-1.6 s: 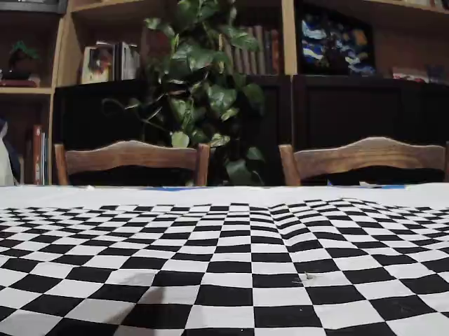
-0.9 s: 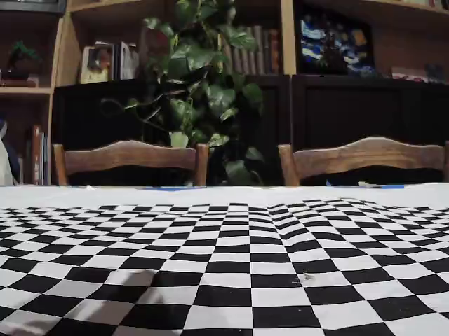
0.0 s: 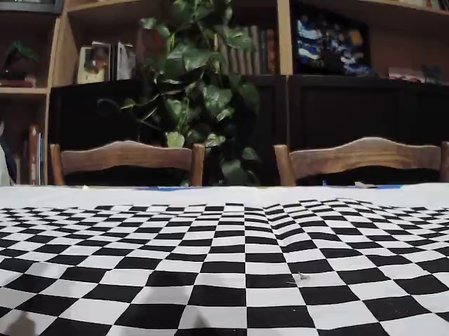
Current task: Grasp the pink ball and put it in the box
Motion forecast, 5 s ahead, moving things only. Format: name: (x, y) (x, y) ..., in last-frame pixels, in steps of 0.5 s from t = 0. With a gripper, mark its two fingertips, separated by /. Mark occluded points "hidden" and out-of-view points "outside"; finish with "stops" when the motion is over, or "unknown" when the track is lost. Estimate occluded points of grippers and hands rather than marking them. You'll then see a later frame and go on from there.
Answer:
pink faceted ball: hidden hidden hidden hidden (114, 235) (186, 236) (197, 236) (192, 235) (194, 235) (198, 235) (201, 234)
white robot gripper: outside outside outside outside outside outside outside (140, 29)/(274, 30) (140, 50)/(274, 53) (140, 77)/(273, 81) (140, 104)/(272, 109)

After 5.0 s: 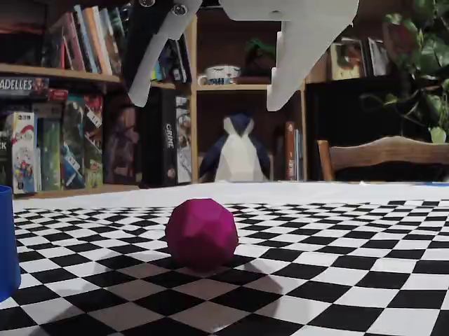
pink faceted ball: (201, 234) (201, 234) (202, 234) (203, 234) (204, 234) (205, 234) (206, 234) (207, 234) (209, 234) stops
white robot gripper: (140, 104)/(272, 109) (143, 122)/(271, 128) (146, 140)/(271, 146) (148, 157)/(271, 163) (150, 174)/(271, 180) (151, 189)/(271, 194) (153, 198)/(270, 203) (154, 207)/(270, 213) (154, 215)/(271, 221) (153, 222)/(271, 229) (153, 231)/(272, 238)

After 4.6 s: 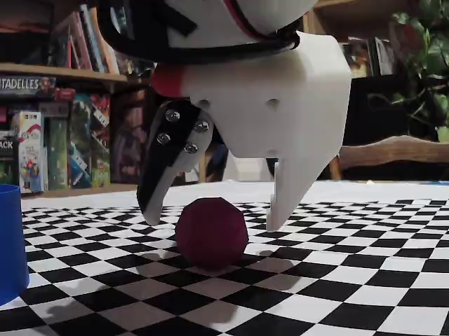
pink faceted ball: (212, 234) (212, 234) (212, 234) (215, 226) (224, 208) (233, 190) (236, 149) (235, 105) (234, 76) (234, 52) (234, 49)
white robot gripper: (153, 223)/(272, 230) (153, 233)/(272, 240) (152, 242)/(272, 250) (159, 242)/(272, 249) (175, 229)/(273, 233) (192, 215)/(273, 216) (196, 181)/(274, 179) (194, 139)/(274, 137) (192, 109)/(273, 109) (191, 85)/(273, 86) (191, 81)/(273, 82)

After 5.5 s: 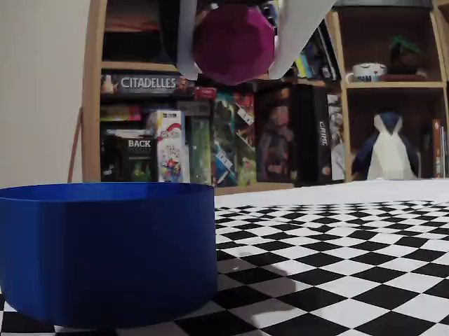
pink faceted ball: (234, 45) (234, 41) (234, 37) (234, 42) (234, 54) (234, 65) (234, 86) (234, 106) (234, 108) (234, 110) hidden
white robot gripper: (191, 78)/(274, 78) (189, 75)/(275, 74) (188, 72)/(277, 71) (187, 78)/(278, 78) (186, 91)/(278, 90) (185, 103)/(279, 103) (185, 124)/(280, 124) (184, 145)/(281, 144) (185, 146)/(281, 146) (185, 148)/(281, 147) outside

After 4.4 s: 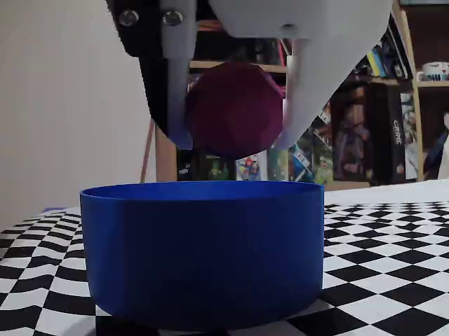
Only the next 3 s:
white robot gripper: (185, 148)/(281, 147) outside outside outside outside outside (255, 197)/(257, 203)

